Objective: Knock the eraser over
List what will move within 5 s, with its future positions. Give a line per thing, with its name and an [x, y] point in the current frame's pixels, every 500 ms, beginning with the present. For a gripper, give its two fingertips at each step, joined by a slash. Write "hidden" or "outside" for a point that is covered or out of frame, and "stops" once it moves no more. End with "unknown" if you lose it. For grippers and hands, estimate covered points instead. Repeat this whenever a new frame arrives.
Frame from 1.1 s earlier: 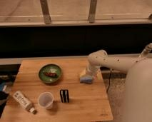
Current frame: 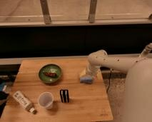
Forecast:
robot's right gripper: [80, 77]/[95, 78] [81, 78]/[94, 78] [85, 78]/[90, 78] [86, 78]/[87, 78] [81, 84]/[82, 84] [83, 86]/[84, 86] [88, 91]/[89, 91] [87, 98]/[88, 97] [87, 97]/[88, 97] [82, 101]/[83, 101] [76, 104]/[78, 104]

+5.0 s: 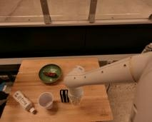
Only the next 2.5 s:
black and white striped eraser: [65, 96] [65, 96] [69, 92] [72, 90] stops
robot's right gripper: [76, 104]/[78, 104] [66, 100]/[67, 99] [63, 93]/[64, 93] [63, 93]/[64, 92] [63, 93]/[65, 92] [59, 93]/[72, 90]

